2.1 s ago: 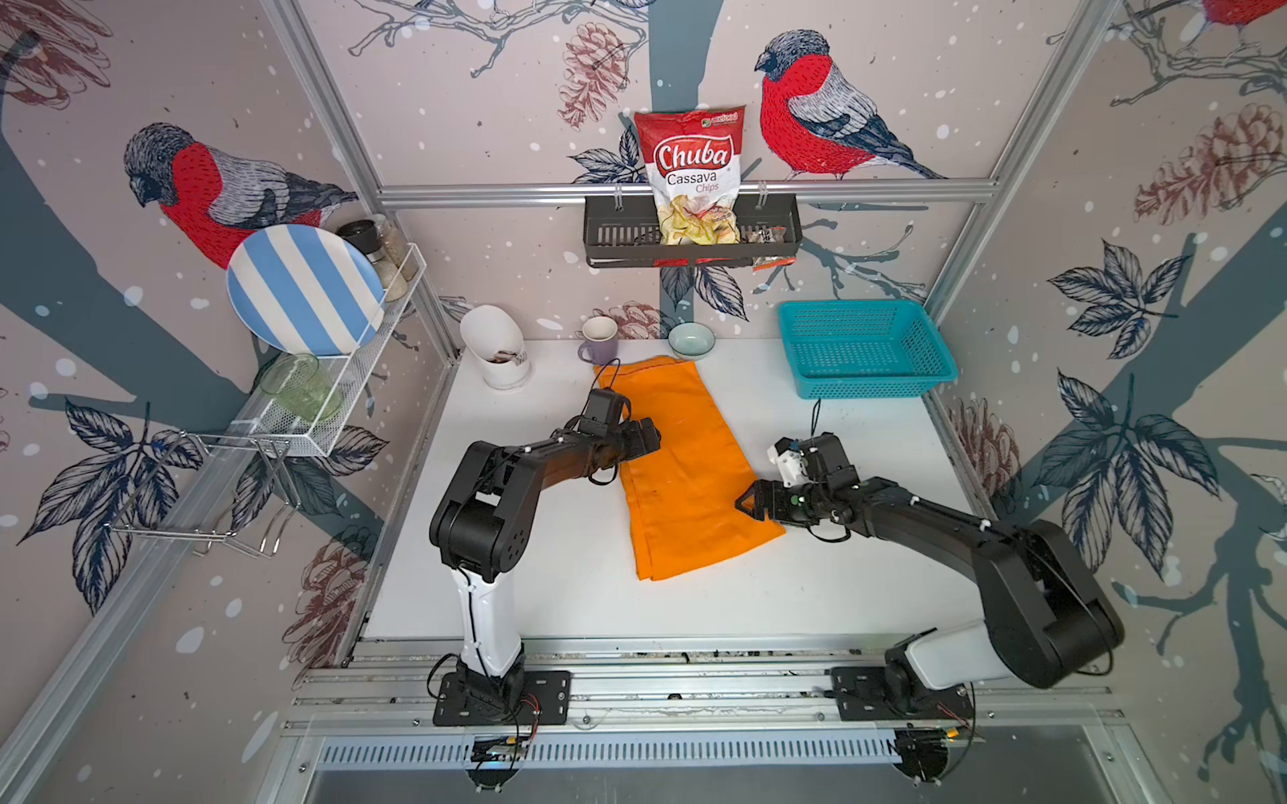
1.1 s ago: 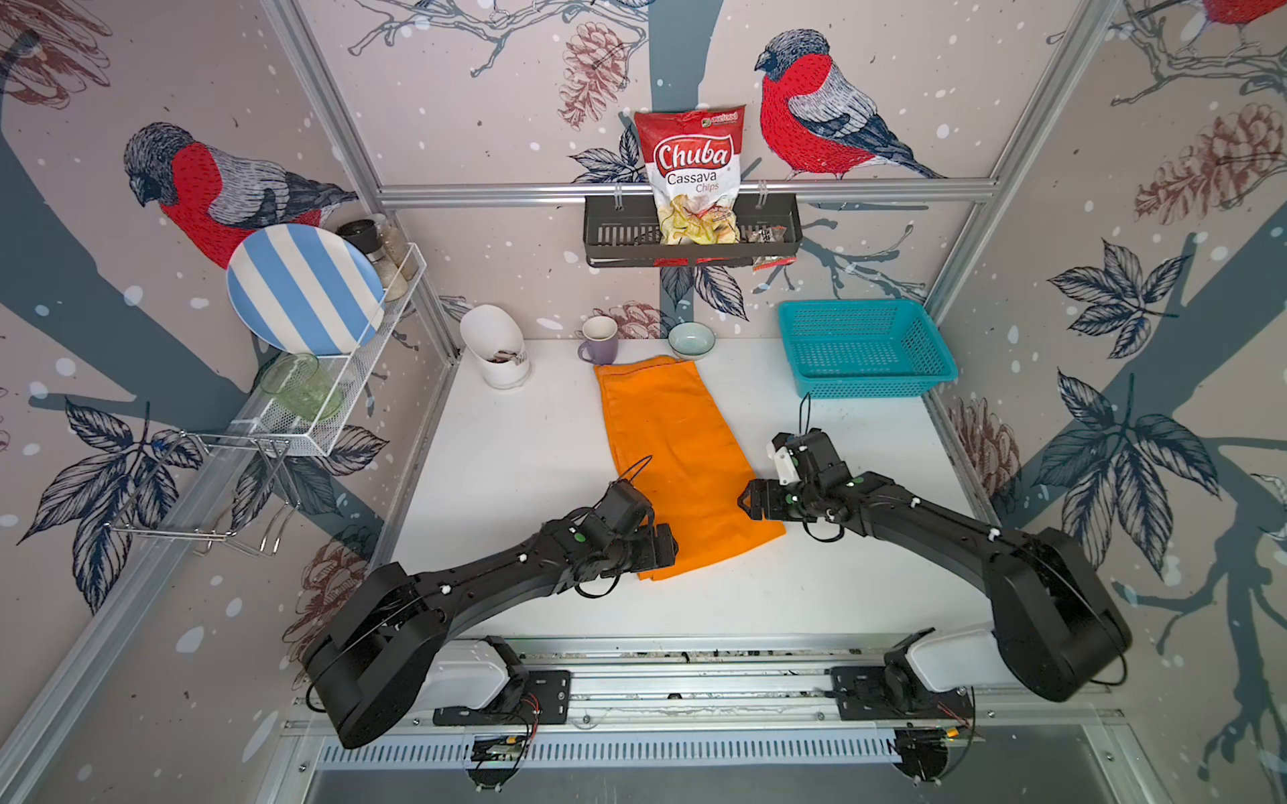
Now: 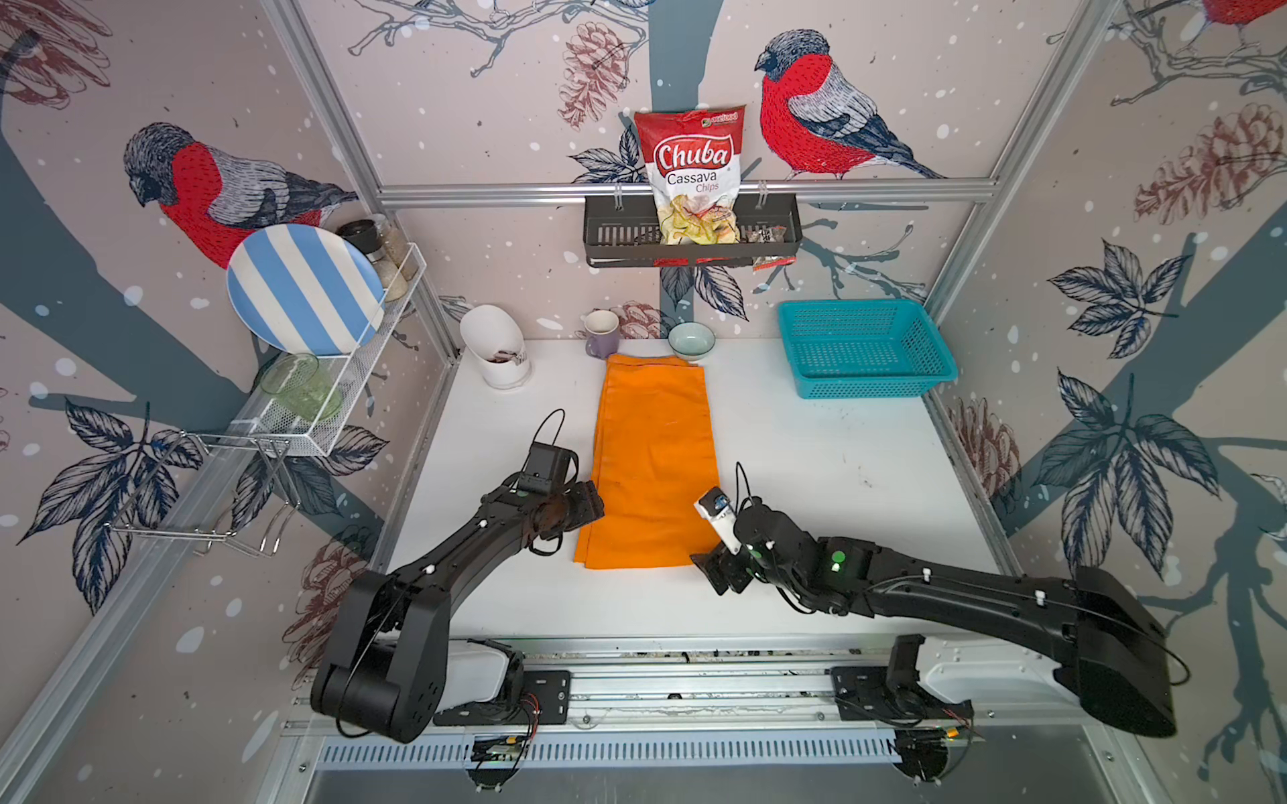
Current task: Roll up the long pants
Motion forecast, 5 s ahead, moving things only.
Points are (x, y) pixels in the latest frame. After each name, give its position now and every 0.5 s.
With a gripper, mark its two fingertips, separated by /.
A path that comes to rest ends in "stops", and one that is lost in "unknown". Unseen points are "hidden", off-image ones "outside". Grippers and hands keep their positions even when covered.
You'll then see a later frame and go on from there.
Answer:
robot's left gripper: (570, 517)/(601, 503) (582, 568)/(616, 545) (588, 574)/(619, 548) (596, 584)/(625, 555) (610, 574)/(631, 543) (616, 569)/(635, 537) (601, 565)/(620, 533) (607, 561)/(629, 530) (616, 570)/(639, 538) (619, 556)/(621, 554) (628, 558)/(629, 555)
robot's right gripper: (693, 556)/(725, 521) (700, 583)/(711, 536) (692, 575)/(697, 538) (686, 562)/(688, 551) (676, 559)/(677, 550) (683, 574)/(688, 549) (685, 579)/(690, 546) (685, 553)/(686, 548) (674, 552)/(675, 547) (675, 577)/(679, 553) (664, 608)/(668, 573)

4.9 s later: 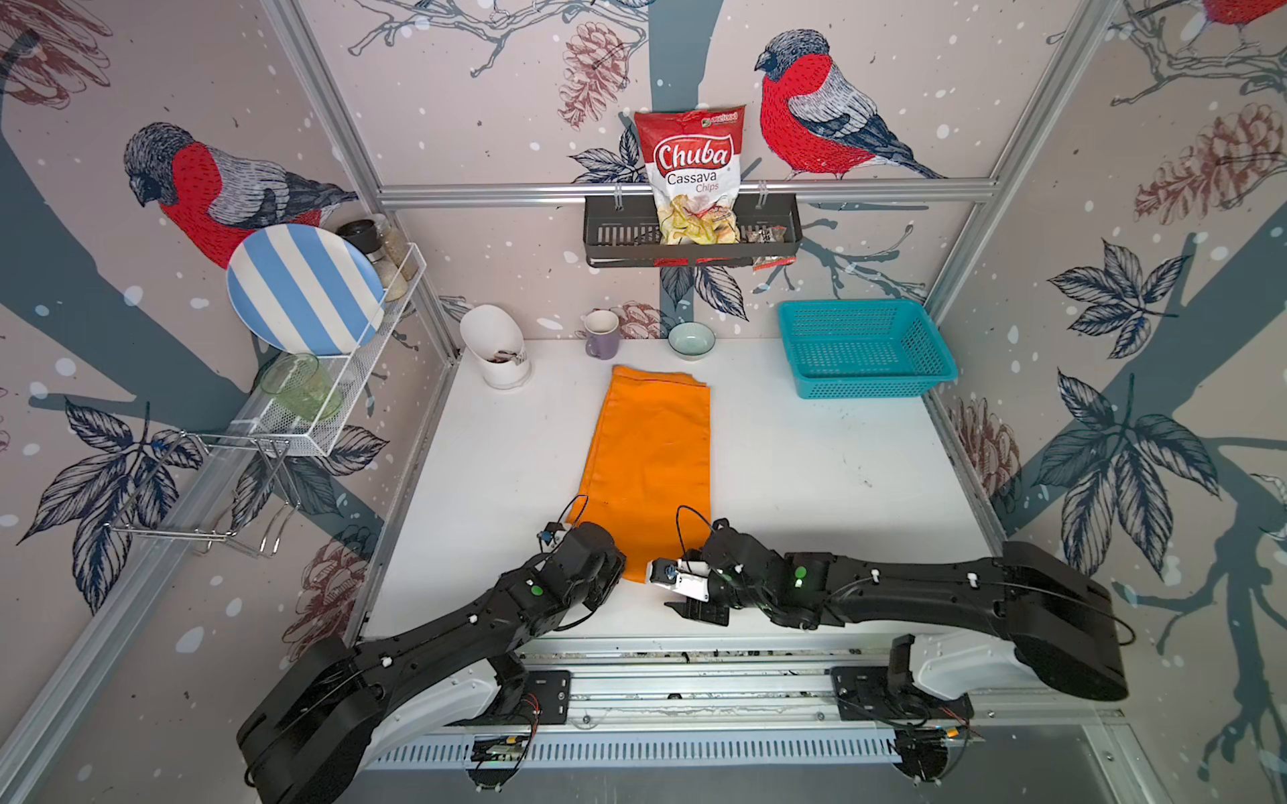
orange long pants: (647, 478) (654, 470) (655, 475) (657, 475) (661, 468) (660, 474) (662, 470) (665, 468) (671, 465) stops
robot's left gripper: (623, 559)/(624, 557) (634, 556)/(636, 554) (637, 561)/(639, 559) (643, 559)/(645, 556) (625, 524)/(665, 510) (617, 519)/(656, 540) (648, 541)/(679, 572) (650, 535)/(673, 559) (679, 546)/(681, 549) (693, 540)/(695, 541) (691, 526)/(693, 526)
robot's right gripper: (667, 604)/(671, 570) (663, 587)/(668, 561) (669, 588)/(679, 547) (680, 576)/(686, 543) (691, 551)/(692, 547) (698, 551)/(699, 547) (705, 540)/(706, 536) (710, 536)/(711, 532) (719, 530)/(729, 508) stops

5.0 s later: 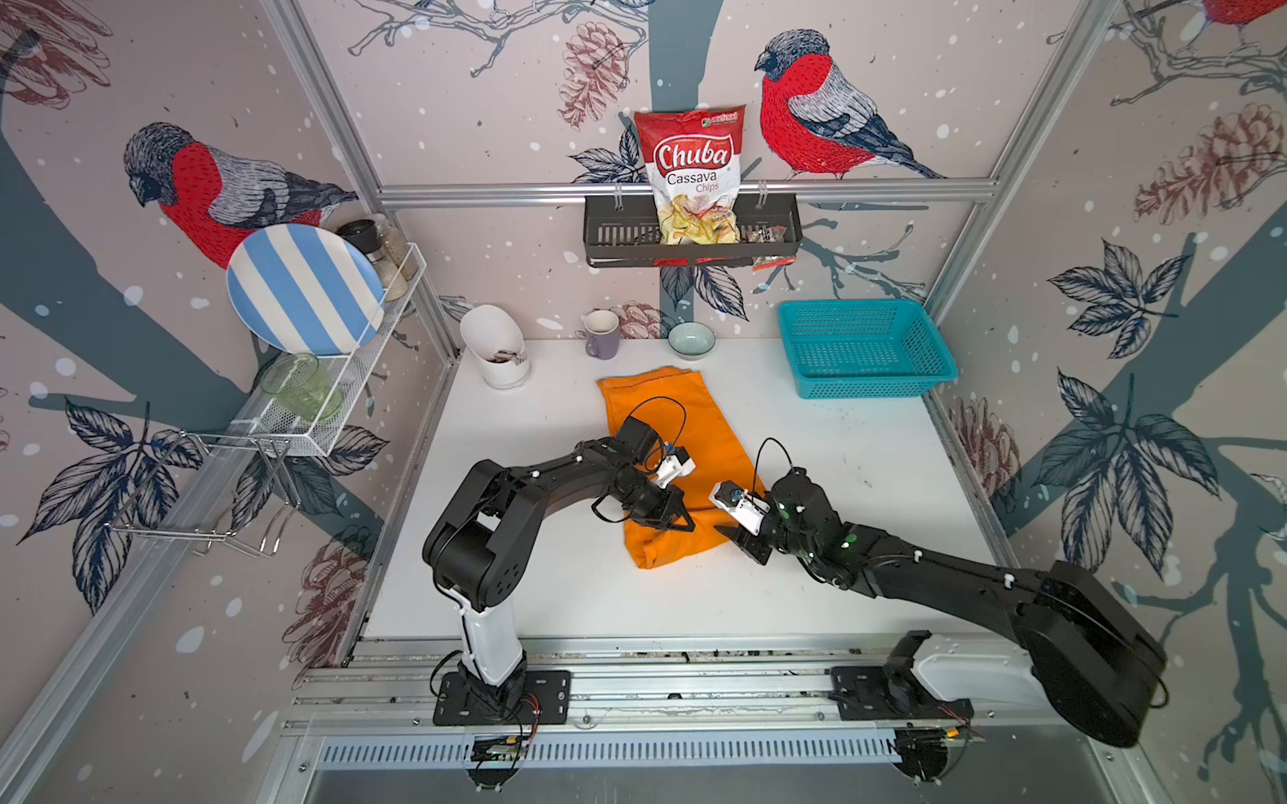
orange long pants: (678, 464) (679, 464) (680, 463) (680, 459) (680, 458) (682, 459) (687, 465) (690, 466) (687, 458) (681, 444) (678, 436)
robot's left gripper: (691, 527)/(693, 527) (687, 525)/(689, 525) (660, 511)/(681, 524) (674, 532)/(693, 558) (668, 521)/(688, 557) (680, 531)/(681, 532) (707, 527)/(710, 530) (713, 515)/(715, 515) (707, 496)/(709, 495) (671, 475)/(697, 487) (688, 494)/(712, 520)
robot's right gripper: (717, 528)/(728, 506) (720, 503)/(729, 489) (720, 505)/(727, 496) (717, 502)/(723, 495) (716, 502)/(722, 495) (722, 501)/(730, 492) (750, 471)/(764, 456) (737, 498)/(748, 482) (726, 487)/(738, 475) (726, 469)/(737, 462) (727, 466)/(737, 461)

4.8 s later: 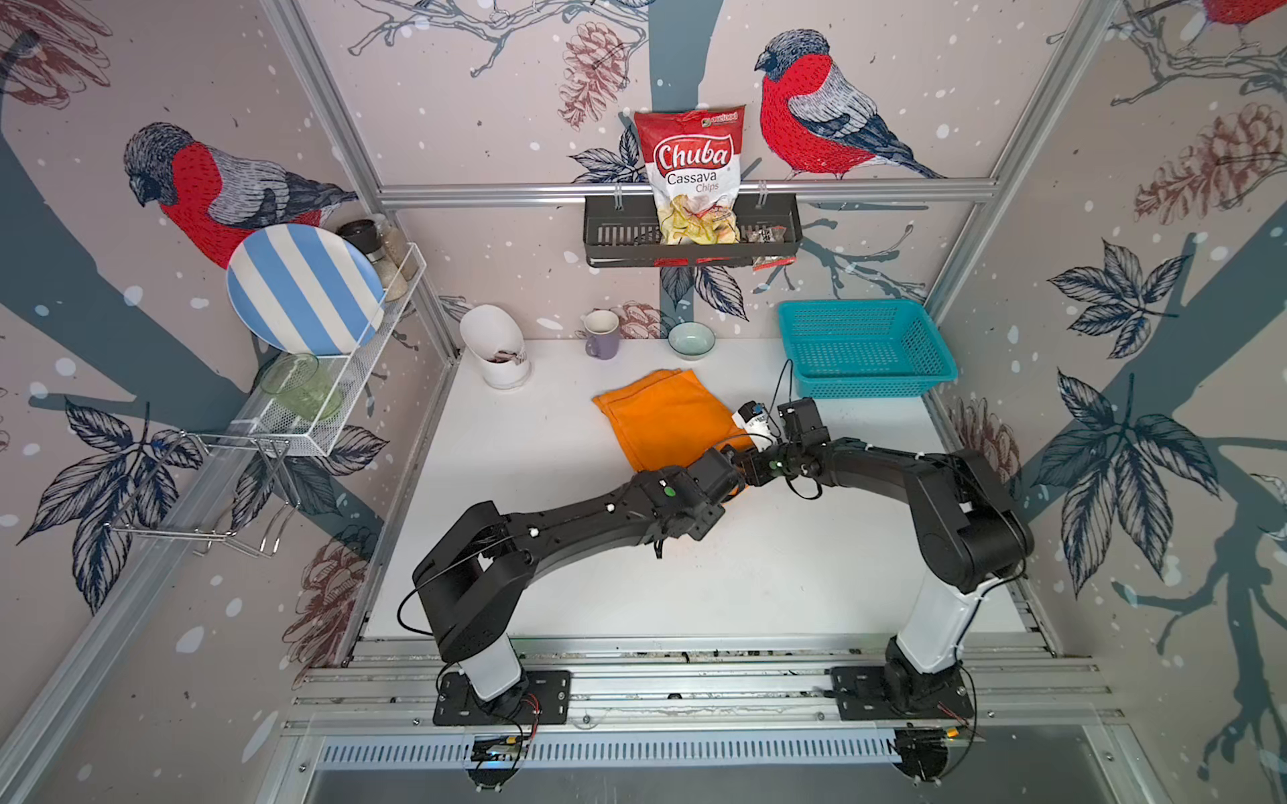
orange long pants: (678, 436) (678, 436) (680, 434) (710, 482) (721, 490) (714, 486) (703, 478) (696, 471) (690, 464) (702, 471) (735, 495)
robot's left gripper: (680, 484)/(706, 509) (677, 490)/(704, 525) (690, 493)/(697, 501) (726, 530)/(731, 531) (726, 532)/(729, 530) (715, 526)/(721, 522) (690, 492)/(720, 504) (698, 504)/(728, 529) (695, 505)/(708, 516) (720, 518)/(728, 519) (735, 538)/(742, 536)
robot's right gripper: (726, 468)/(737, 462) (726, 466)/(737, 461) (736, 465)/(746, 461) (765, 449)/(779, 440) (758, 493)/(777, 484) (746, 483)/(766, 483) (732, 466)/(752, 469) (727, 456)/(746, 461) (736, 454)/(754, 461) (765, 449)/(785, 453) (755, 475)/(774, 478)

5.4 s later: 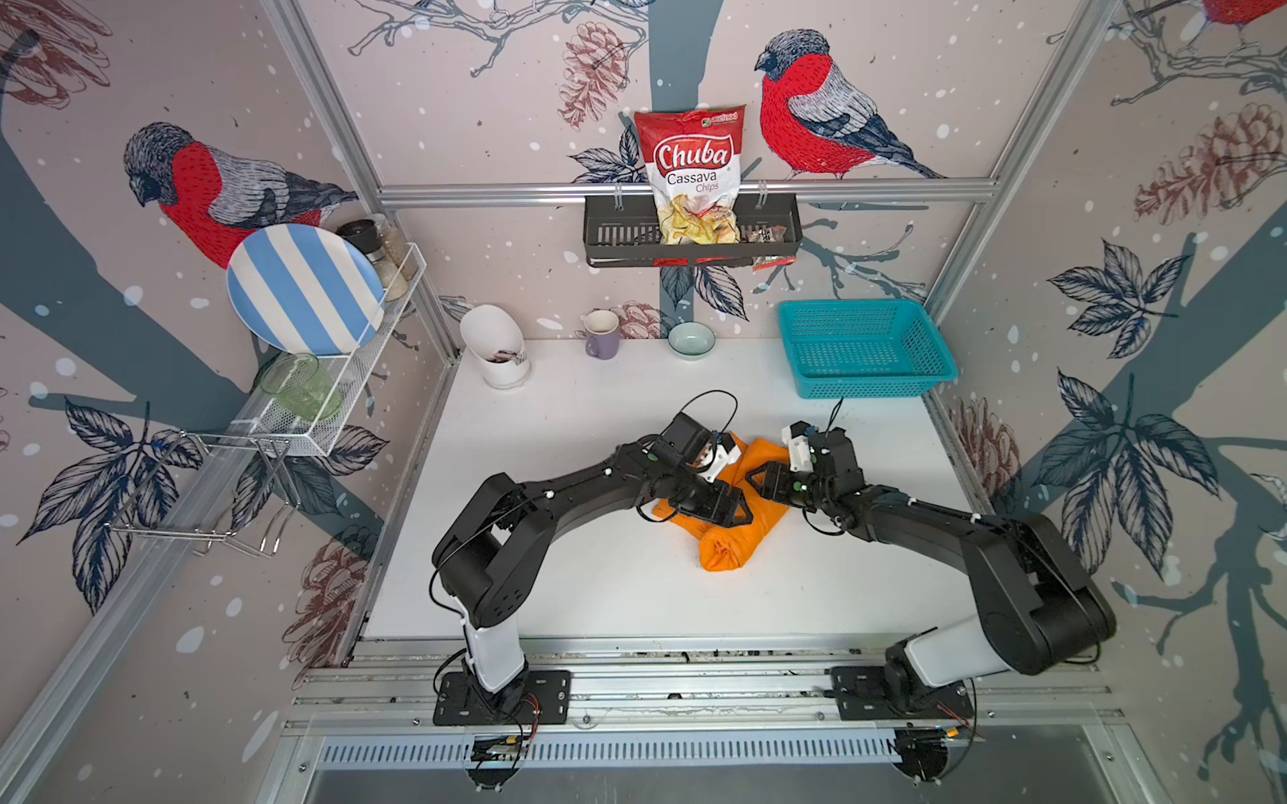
orange long pants: (730, 496) (726, 489) (726, 477) (743, 478) (761, 488) (759, 488) (757, 488) (754, 488) (748, 486) (739, 482) (735, 470)
robot's left gripper: (722, 511)/(752, 520) (726, 518)/(759, 550) (721, 519)/(732, 529) (732, 504)/(740, 504) (751, 518)/(756, 513) (751, 519)/(754, 513) (742, 519)/(745, 513) (742, 520)/(744, 513) (743, 520)/(745, 513) (741, 524)/(747, 507) (687, 501)/(713, 492)
robot's right gripper: (746, 477)/(764, 482) (746, 471)/(763, 479) (752, 465)/(768, 475) (794, 449)/(817, 464) (788, 473)/(808, 492) (775, 472)/(792, 494) (774, 469)/(791, 494) (765, 474)/(776, 499) (754, 473)/(764, 497) (743, 479)/(746, 485) (738, 466)/(749, 472)

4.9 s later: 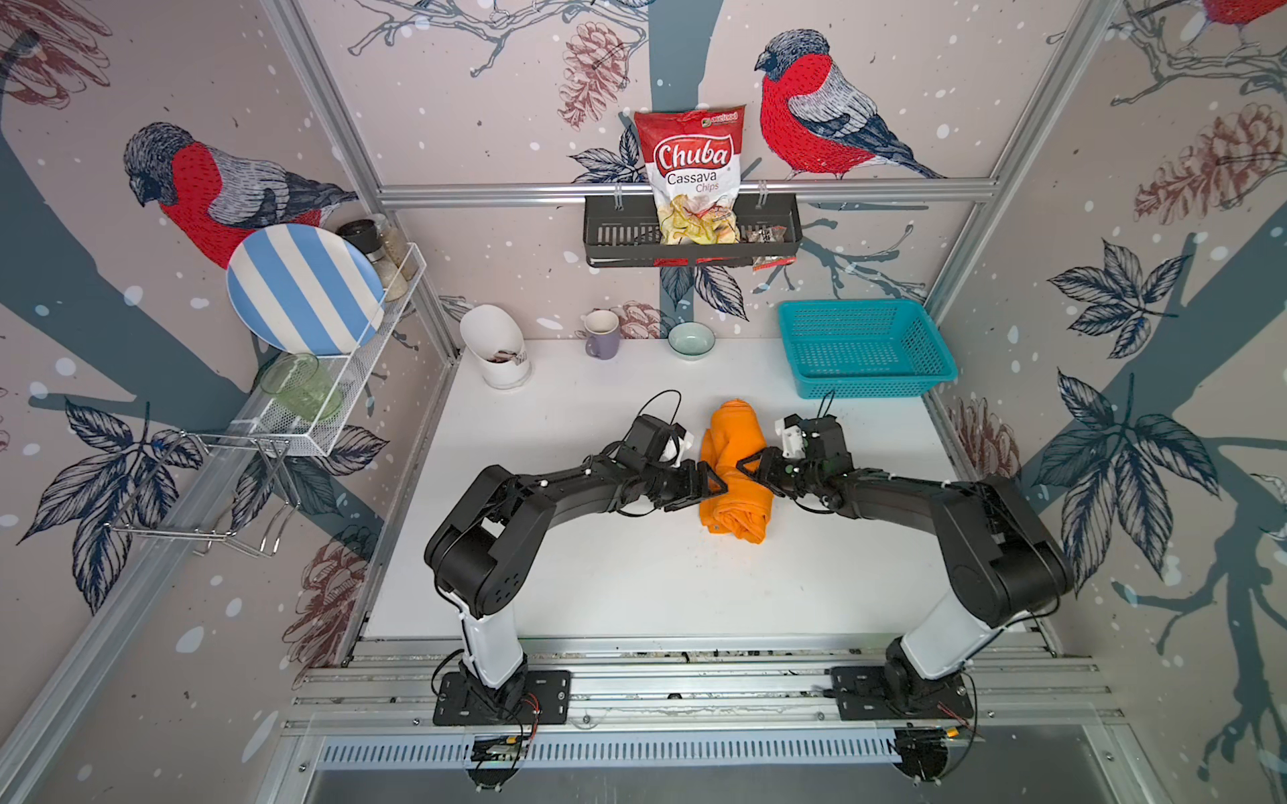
orange long pants: (734, 470) (740, 468) (753, 473) (760, 473) (773, 456) (800, 383) (808, 328) (816, 321) (823, 326) (824, 362) (817, 367)
teal plastic basket: (863, 348) (863, 348) (863, 348) (863, 348) (863, 348) (863, 348) (863, 348) (865, 346) (865, 346) (857, 374) (852, 383)
robot's left gripper: (702, 498)/(727, 489) (667, 500)/(694, 493) (677, 508)/(701, 499) (674, 510)/(699, 503) (666, 505)/(691, 499) (661, 511)/(685, 506) (663, 522)/(687, 517) (668, 527)/(692, 523) stops
robot's right gripper: (739, 466)/(749, 472) (740, 467)/(757, 469) (740, 474)/(775, 474) (742, 480)/(771, 481) (763, 457)/(783, 456) (791, 375)/(812, 373) (800, 327)/(819, 328) (811, 305)/(829, 307) (815, 322)/(830, 328) (816, 359)/(829, 368) (810, 352)/(821, 361)

